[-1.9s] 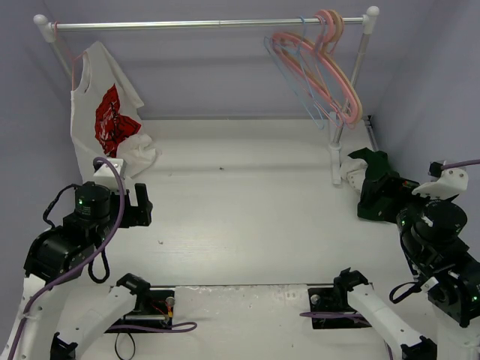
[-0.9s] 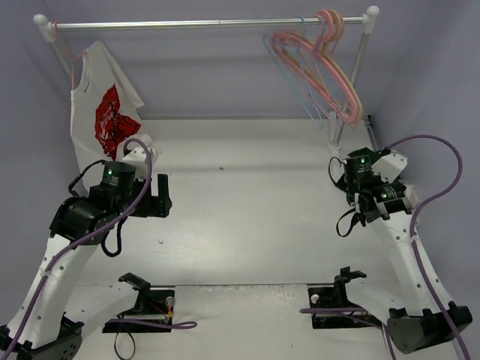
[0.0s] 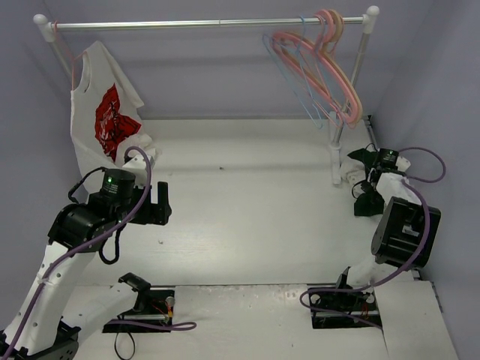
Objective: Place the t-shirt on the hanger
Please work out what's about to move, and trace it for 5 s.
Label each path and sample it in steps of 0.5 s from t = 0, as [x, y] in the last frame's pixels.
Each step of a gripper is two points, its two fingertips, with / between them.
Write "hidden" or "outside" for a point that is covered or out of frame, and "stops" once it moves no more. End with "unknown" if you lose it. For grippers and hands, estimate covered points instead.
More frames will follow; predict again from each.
white t-shirt with green sleeves: [373, 184] [361, 184] [290, 190] [245, 199] [237, 206] [239, 206] [239, 206] [210, 190] [207, 193] [224, 219] [229, 227]
robot's left gripper: [145, 208]/[170, 211] [147, 208]/[173, 212] [150, 202]/[175, 205] [147, 201]/[172, 202] [155, 214]/[180, 213] [156, 225]/[180, 223] [149, 236]/[173, 233] [141, 235]/[166, 232] [138, 225]/[164, 221] [179, 224]/[196, 223] [216, 224]/[231, 226]
robot's right gripper: [369, 193]/[370, 194] [343, 168]/[343, 168] [294, 169]/[295, 169] [249, 152]/[254, 152] [275, 199]/[291, 195] [223, 189]/[234, 181] [207, 184]/[213, 179] [185, 151]/[185, 151] [226, 125]/[226, 125] [266, 203]/[267, 203] [273, 200]/[277, 198]

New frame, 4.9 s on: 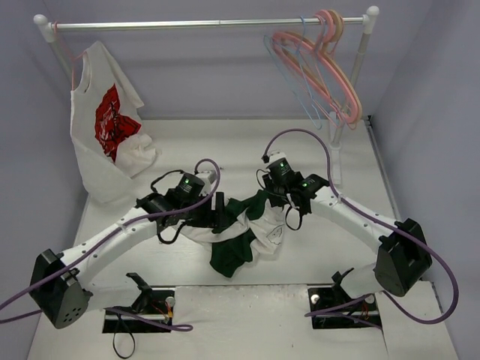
white t-shirt with green sleeves: [229, 227] [229, 227] [229, 227] [226, 215] [221, 173] [223, 169] [215, 207] [215, 216] [216, 222] [217, 214] [208, 178]
robot's left gripper: [212, 224]/[227, 224] [239, 232]/[248, 235] [242, 242]/[251, 246] [244, 237]/[244, 237] [178, 147]/[178, 147] [141, 117]/[141, 117] [152, 201]/[152, 201] [158, 225]/[160, 224] [157, 226]/[157, 226] [152, 218]/[153, 218] [136, 162]/[136, 162]
robot's right gripper: [273, 200]/[278, 198] [276, 200]/[278, 200] [280, 198]/[283, 197] [283, 198]/[283, 198] [285, 143]/[286, 143] [292, 103]/[293, 102] [281, 178]/[281, 178] [254, 202]/[261, 197] [237, 196]/[244, 192] [239, 189]/[240, 189] [262, 124]/[262, 124]

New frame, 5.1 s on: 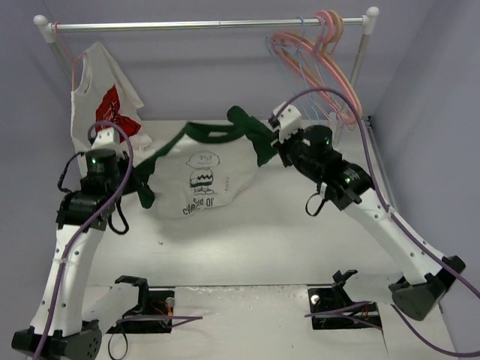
white t-shirt with green sleeves: [204, 164] [215, 196] stops
blue wire hanger: [295, 75] [295, 75] [295, 75] [295, 75] [295, 75] [295, 75] [293, 75] [286, 69] [272, 83] [278, 124] [282, 142]
robot's left gripper: [137, 177]/[140, 176] [152, 231]/[165, 224] [139, 211]/[160, 202] [136, 214]/[160, 208] [140, 213]/[163, 209] [144, 209]/[167, 205] [145, 209]/[168, 205] [147, 205]/[170, 201] [158, 202]/[180, 199] [198, 201]/[209, 202] [213, 206]/[223, 206]
robot's right gripper: [274, 140]/[274, 140] [280, 187]/[291, 182] [265, 116]/[280, 110] [289, 93]/[305, 88] [296, 96]/[309, 93] [298, 100]/[307, 98] [300, 103]/[301, 102] [294, 98]/[294, 98] [285, 108]/[286, 108] [290, 160]/[290, 160] [293, 166]/[294, 166]

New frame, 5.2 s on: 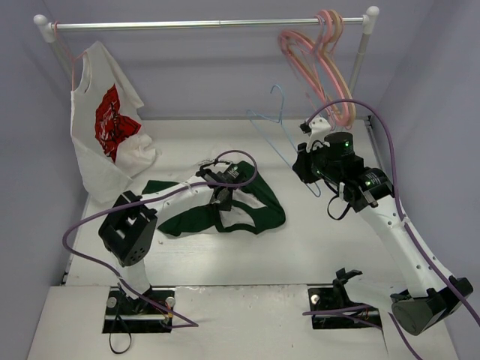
white t-shirt with green sleeves: [215, 196] [212, 195] [204, 189] [195, 181] [195, 181] [195, 181] [195, 181] [196, 177] [197, 173] stops
blue wire hanger: [283, 143] [281, 147] [274, 154] [257, 167] [242, 176] [237, 176] [231, 175] [228, 170] [229, 163] stops
robot's left gripper: [213, 207]/[221, 208] [215, 206]/[215, 206] [188, 172]/[189, 172] [187, 156]/[187, 156] [188, 160]/[188, 160] [188, 161]/[188, 161] [198, 162]/[198, 162] [203, 147]/[203, 147] [204, 150]/[204, 150] [216, 150]/[216, 150] [188, 148]/[202, 153]
robot's right gripper: [294, 167]/[294, 167] [294, 169]/[295, 169] [290, 176]/[290, 175] [279, 189]/[279, 189] [263, 199]/[264, 198] [260, 198]/[260, 198] [251, 198]/[251, 197] [246, 189]/[246, 189] [246, 182]/[246, 182] stops

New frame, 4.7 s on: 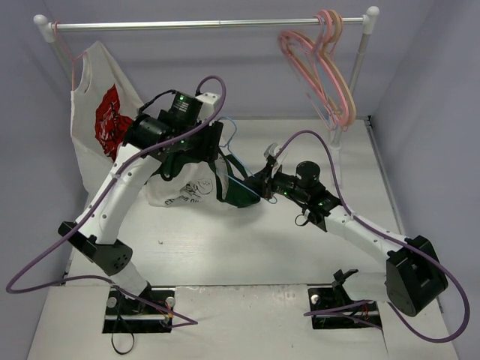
white t-shirt with green sleeves: [199, 173] [198, 173] [198, 176] [198, 176] [198, 176] [198, 177] [198, 178] [198, 179] [197, 181] [195, 181] [190, 179]
blue wire hanger: [227, 162] [227, 163] [224, 169] [226, 166] [226, 166] [225, 168] [224, 170] [223, 170] [221, 171] [207, 157] [193, 141]
robot's left gripper: [202, 153]/[216, 157] [173, 146]/[186, 150] [188, 137]/[199, 147] [194, 150]/[202, 161] [194, 146]/[202, 159] [192, 145]/[199, 158] [196, 149]/[202, 161] [195, 151]/[200, 162] [200, 170]/[200, 171] [191, 163]/[192, 164] [179, 149]/[180, 149]
robot's right gripper: [243, 182]/[243, 181] [242, 183]/[242, 182] [241, 186]/[242, 186] [243, 185]/[244, 184] [242, 186]/[242, 185] [243, 185]/[243, 185] [242, 189]/[242, 189] [242, 189]/[243, 189] [244, 186]/[244, 185] [242, 154]/[250, 147] [232, 156]/[236, 153]

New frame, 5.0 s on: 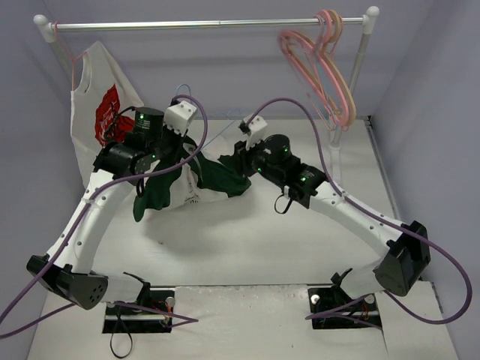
white t-shirt with green sleeves: [189, 178] [185, 180] [186, 182] [186, 182] [186, 182] [186, 182] [191, 184] [199, 180] [201, 181] [203, 178] [207, 176]
blue wire hanger: [192, 139] [183, 137] [179, 139] [179, 138] [179, 138] [179, 140] [186, 142] [197, 152] [201, 156] [204, 158] [208, 156]
robot's left gripper: [179, 149]/[180, 149] [174, 149]/[175, 150] [173, 153]/[174, 153] [173, 151]/[174, 151] [174, 153]/[174, 153] [174, 152]/[175, 153] [174, 161]/[175, 162] [179, 173]/[180, 174] [178, 175]/[179, 175] [179, 178]/[180, 179] [184, 176]/[185, 177]
robot's right gripper: [229, 159]/[233, 156] [203, 179]/[210, 177] [193, 179]/[201, 177] [197, 185]/[204, 184] [196, 183]/[203, 182] [202, 186]/[202, 186] [233, 156]/[233, 156] [249, 135]/[249, 135] [256, 132]/[256, 132] [258, 124]/[258, 124] [263, 121]/[263, 121]

